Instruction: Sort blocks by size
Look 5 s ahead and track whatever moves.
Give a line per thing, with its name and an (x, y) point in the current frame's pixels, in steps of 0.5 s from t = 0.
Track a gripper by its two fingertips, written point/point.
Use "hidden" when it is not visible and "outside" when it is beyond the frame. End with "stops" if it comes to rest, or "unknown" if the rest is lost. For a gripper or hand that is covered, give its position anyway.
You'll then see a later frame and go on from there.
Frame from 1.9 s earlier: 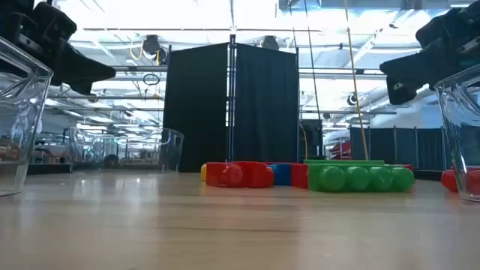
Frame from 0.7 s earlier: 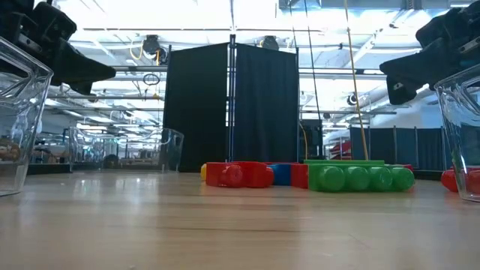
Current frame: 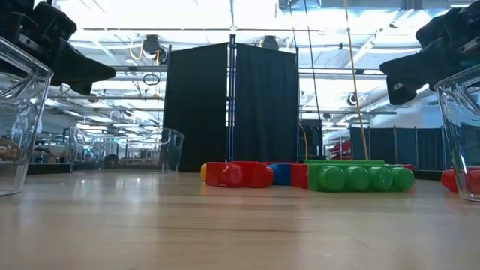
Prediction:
robot's left gripper: (112, 72)/(112, 72) (112, 72)/(112, 72) (113, 70)/(113, 70) (119, 51)/(119, 51) (127, 52)/(125, 46) (146, 44)/(146, 37) (166, 50)/(167, 43) (175, 45)/(177, 39) (182, 62)/(183, 56) (198, 89)/(201, 85) (204, 100)/(208, 97)
robot's right gripper: (380, 68)/(380, 68) (380, 68)/(380, 68) (370, 63)/(369, 63) (362, 73)/(361, 75) (352, 54)/(350, 60) (340, 49)/(340, 56) (333, 42)/(333, 48) (333, 46)/(333, 52) (327, 66)/(329, 70) (329, 107)/(331, 106) (328, 136)/(331, 135)

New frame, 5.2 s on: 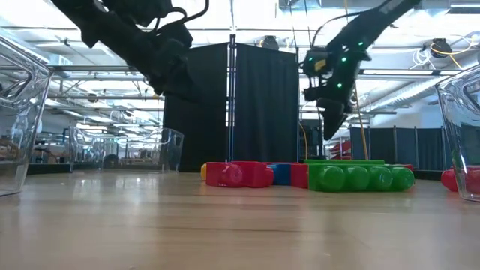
clear plastic bin: (469, 133) (468, 133) (467, 133) (467, 133) (467, 133) (467, 133) (464, 134) (457, 135) (454, 135) stops
robot's right gripper: (324, 141)/(326, 140) (320, 153)/(325, 150) (322, 165)/(326, 161) (334, 162)/(336, 159) (340, 159)/(337, 156) (337, 159)/(336, 162) (341, 173)/(337, 172) (339, 174)/(335, 172) (327, 174)/(333, 171) (311, 172)/(328, 170) (304, 170)/(321, 169)

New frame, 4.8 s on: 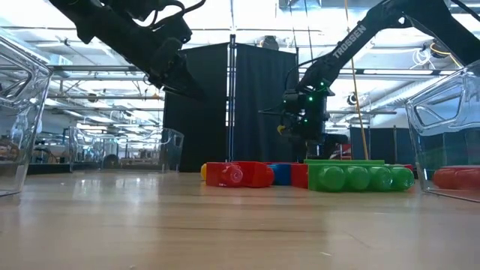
small yellow block: hidden hidden hidden (281, 155) (245, 130) (209, 106) (192, 98) (187, 96) (187, 96) (177, 100) (157, 111)
robot's left gripper: (202, 98)/(205, 96) (202, 98)/(205, 96) (203, 98)/(205, 96) (202, 97)/(206, 95) (196, 97)/(200, 94) (171, 84)/(175, 82) (173, 85)/(177, 82) (179, 93)/(183, 91) (183, 95)/(185, 93) (179, 95)/(182, 94) (147, 109)/(153, 110)
robot's right gripper: (301, 170)/(319, 169) (307, 171)/(318, 170) (304, 171)/(312, 170) (274, 151)/(280, 152) (233, 124)/(238, 127) (202, 104)/(205, 109) (191, 100)/(192, 100) (187, 96)/(187, 96) (188, 97)/(188, 97) (196, 106)/(201, 108) (207, 117)/(215, 121)

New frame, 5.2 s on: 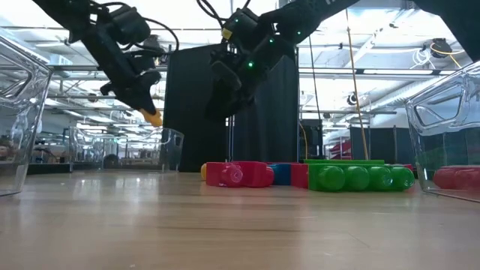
small yellow block: (151, 116) (143, 157) (138, 165) stops
small red block: hidden hidden hidden hidden hidden hidden hidden hidden hidden (216, 136) (206, 92)
robot's left gripper: (147, 113)/(153, 113) (141, 118)/(149, 118) (142, 117)/(152, 117) (161, 107)/(169, 106) (181, 93)/(185, 88) (186, 93)/(190, 89) (187, 92)/(191, 87) (186, 92)/(191, 88) (187, 90)/(190, 87) (190, 78)/(187, 77) (190, 67)/(181, 69)
robot's right gripper: (205, 115)/(213, 119) (220, 127)/(228, 126) (237, 138)/(242, 135) (256, 156)/(257, 152) (263, 170)/(264, 166) (243, 163)/(243, 159) (229, 169)/(229, 165) (231, 175)/(232, 172) (229, 170)/(231, 169) (211, 134)/(211, 138) (203, 87)/(200, 97)

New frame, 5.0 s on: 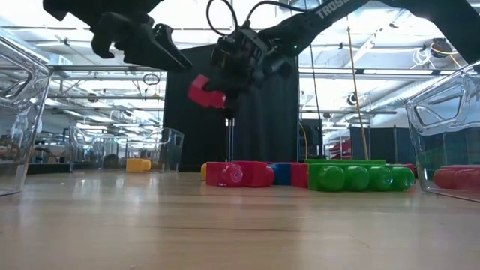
small red block: (206, 92) (199, 83) (197, 84) (194, 84) (185, 88) (170, 94) (156, 100) (148, 107) (144, 116) (145, 135) (146, 154)
robot's left gripper: (190, 67)/(181, 69) (193, 67)/(182, 70) (209, 89)/(201, 97) (204, 85)/(199, 90) (191, 79)/(189, 83) (178, 80)/(180, 83) (156, 101)/(162, 103) (145, 112)/(153, 113) (144, 115)/(154, 116) (144, 113)/(157, 115) (152, 109)/(164, 111)
robot's right gripper: (203, 87)/(200, 97) (197, 76)/(193, 88) (196, 77)/(193, 89) (195, 73)/(192, 87) (204, 81)/(204, 92) (213, 117)/(215, 124) (198, 117)/(202, 123) (197, 117)/(204, 117) (198, 121)/(206, 121) (209, 135)/(219, 134) (212, 168)/(220, 161)

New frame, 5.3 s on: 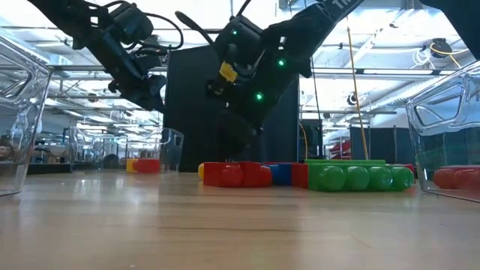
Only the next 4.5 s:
small yellow block: (215, 172) (215, 172) (215, 172) (211, 143) (207, 114) (203, 94) (200, 76) (196, 57) stops
robot's left gripper: (152, 109)/(164, 111) (153, 109)/(164, 111) (154, 109)/(165, 111) (160, 111)/(168, 112) (175, 102)/(174, 105) (189, 72)/(178, 80) (196, 51)/(183, 59) (203, 53)/(190, 62) (209, 50)/(197, 59) (207, 53)/(200, 60)
robot's right gripper: (210, 162)/(217, 155) (216, 168)/(223, 163) (216, 167)/(221, 164) (214, 165)/(217, 165) (209, 113)/(211, 117) (210, 73)/(210, 82) (204, 55)/(202, 66) (201, 43)/(198, 55) stops

